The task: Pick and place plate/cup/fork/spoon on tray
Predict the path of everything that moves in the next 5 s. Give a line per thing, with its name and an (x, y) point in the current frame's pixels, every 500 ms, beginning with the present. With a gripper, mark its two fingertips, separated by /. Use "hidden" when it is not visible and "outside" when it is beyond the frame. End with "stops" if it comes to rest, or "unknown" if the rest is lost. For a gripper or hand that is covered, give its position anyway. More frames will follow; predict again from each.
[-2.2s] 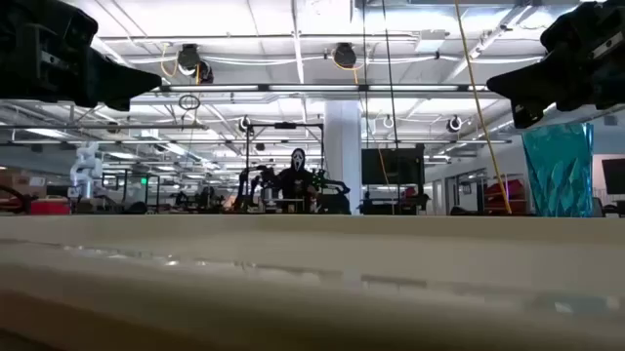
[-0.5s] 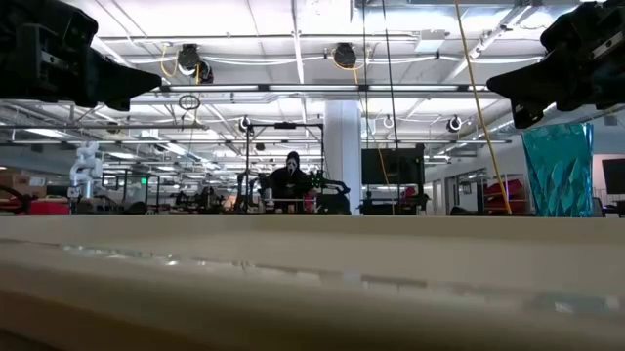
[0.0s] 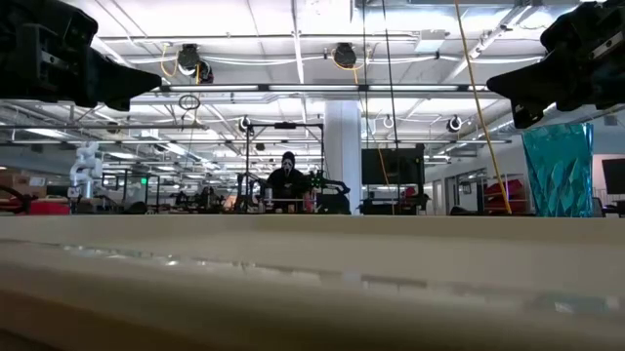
robot's left gripper: (161, 82)/(160, 81) (161, 82)/(160, 81) (161, 82)/(160, 81) (161, 82)/(160, 81) (161, 82)/(160, 81) (162, 70)/(160, 69) (157, 24)/(156, 22) (201, 68)/(202, 66) (180, 181)/(185, 177) (199, 191)/(221, 172) (185, 229)/(200, 225)
robot's right gripper: (492, 95)/(492, 95) (492, 95)/(492, 95) (492, 95)/(492, 95) (492, 95)/(492, 95) (492, 95)/(492, 95) (491, 88)/(491, 88) (491, 44)/(491, 44) (482, 62)/(482, 62) (475, 74)/(473, 78) (472, 96)/(472, 100) (473, 100)/(472, 104)

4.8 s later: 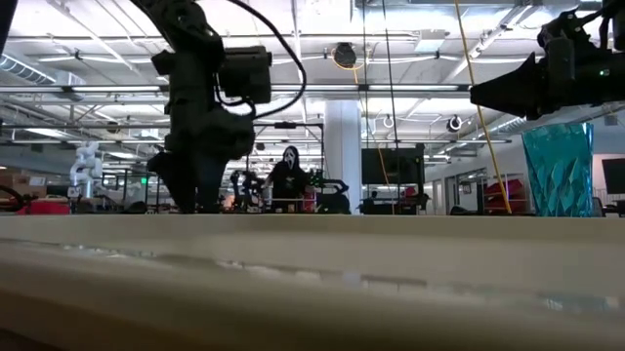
beige tray: (312, 279) (312, 279) (312, 280) (315, 279) (317, 279) (317, 278) (319, 277) (326, 275) stops
teal translucent cup: (560, 175) (560, 175) (557, 175) (559, 184) (560, 192) (560, 198) (569, 199) stops
robot's left gripper: (189, 221)/(207, 214) (191, 226)/(198, 225) (182, 225)/(186, 225) (176, 225)/(180, 225) (182, 223)/(186, 223) (195, 221)/(200, 222) (195, 220)/(185, 222) (246, 154)/(223, 160) (216, 165)/(176, 171) (189, 241)/(163, 245) (169, 261)/(165, 262)
robot's right gripper: (473, 98)/(472, 101) (474, 107)/(473, 111) (475, 113)/(474, 117) (481, 114)/(475, 122) (489, 108)/(478, 118) (489, 106)/(478, 116) (489, 107)/(478, 116) (490, 113)/(479, 122) (491, 116)/(480, 125) (489, 118)/(478, 127) (489, 121)/(478, 129)

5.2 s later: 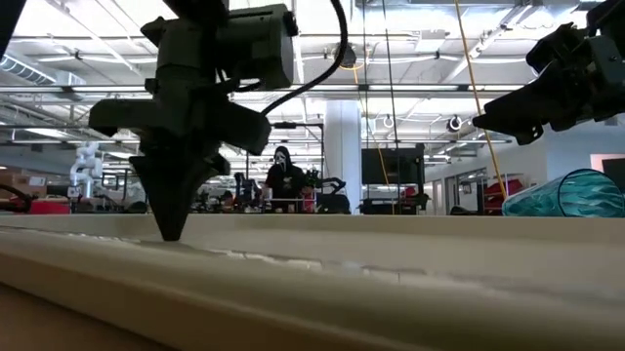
beige tray: (326, 276) (324, 277) (323, 277) (323, 277) (326, 276) (330, 273) (329, 272) (325, 266) (321, 239) (317, 232) (316, 240)
robot's left gripper: (154, 260)/(154, 261) (179, 223)/(178, 223) (297, 147)/(293, 148) (332, 164)/(324, 168) (330, 209)/(322, 213) (320, 219)/(317, 221) (303, 219)/(303, 219) (286, 220)/(286, 220) (270, 219)/(270, 219) (265, 216)/(265, 216) (265, 215)/(266, 215)

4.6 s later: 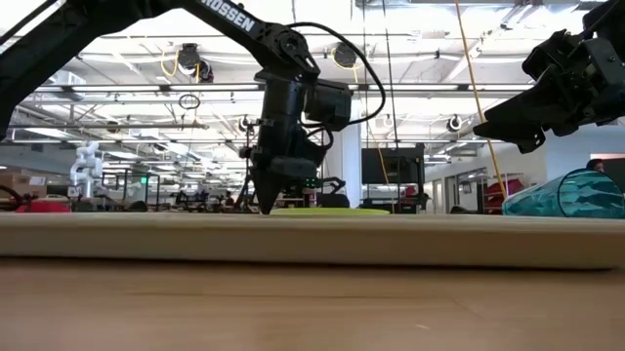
lime green plate: (326, 214) (326, 214) (326, 215) (326, 215) (326, 215) (329, 215) (342, 204) (349, 156) (333, 148) (245, 189) (222, 212)
robot's left gripper: (265, 215)/(265, 215) (267, 213)/(267, 213) (287, 142)/(289, 143) (271, 186)/(289, 181) (261, 217)/(281, 209) (272, 219)/(281, 216) (295, 203)/(295, 202) (303, 140)/(303, 139) (292, 122)/(293, 121) (234, 166)/(234, 166) (219, 193)/(220, 192)

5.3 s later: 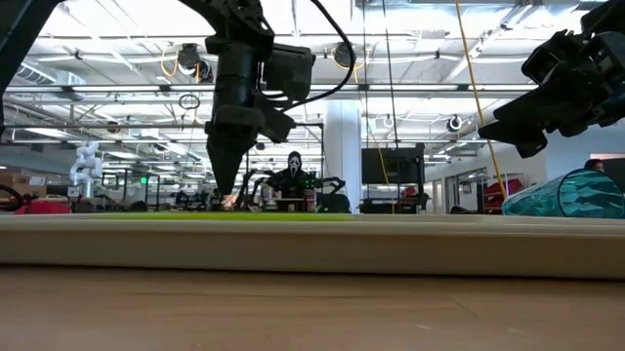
lime green plate: (221, 221) (221, 221) (221, 221) (226, 221) (229, 221) (237, 221) (262, 221) stops
robot's left gripper: (223, 194)/(225, 194) (230, 200)/(231, 201) (219, 227)/(217, 230) (228, 227)/(225, 230) (229, 227)/(226, 230) (232, 225)/(230, 230) (252, 226)/(252, 227) (246, 227)/(245, 229) (262, 214)/(262, 214) (300, 177)/(301, 179) (337, 76)/(343, 61)
robot's right gripper: (499, 130)/(485, 141) (499, 130)/(485, 141) (496, 130)/(483, 141) (496, 131)/(483, 141) (496, 131)/(483, 141) (496, 131)/(483, 141) (496, 130)/(483, 141) (496, 130)/(483, 141) (496, 130)/(483, 141) (503, 135)/(491, 146) (488, 121)/(482, 133)

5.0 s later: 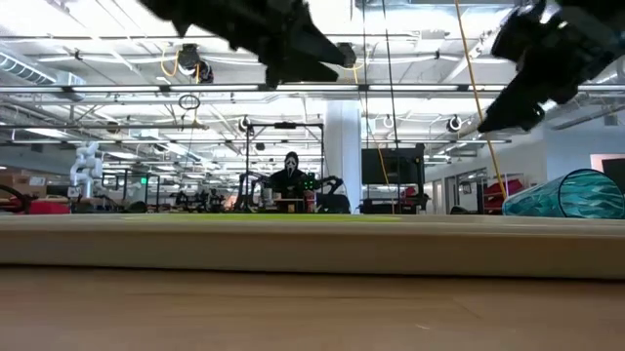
lime green plate: (262, 221) (262, 221) (262, 221) (266, 221) (277, 221) (287, 221) (294, 221) (301, 221) stops
robot's left gripper: (337, 76)/(343, 61) (307, 82)/(310, 72) (296, 83)/(298, 76) (294, 78)/(295, 70) (292, 86)/(292, 78) (291, 92)/(291, 84) (291, 92)/(291, 84) (291, 92)/(291, 84) (292, 88)/(292, 79) (290, 92)/(293, 81) (289, 95)/(293, 84)
robot's right gripper: (488, 121)/(482, 133) (518, 165)/(531, 183) (512, 194)/(534, 209) (514, 219)/(533, 229) (504, 219)/(518, 223) (522, 213)/(534, 213) (513, 202)/(525, 204) (509, 199)/(521, 203) (507, 134)/(513, 138) (564, 141)/(562, 131) (570, 147)/(557, 136)

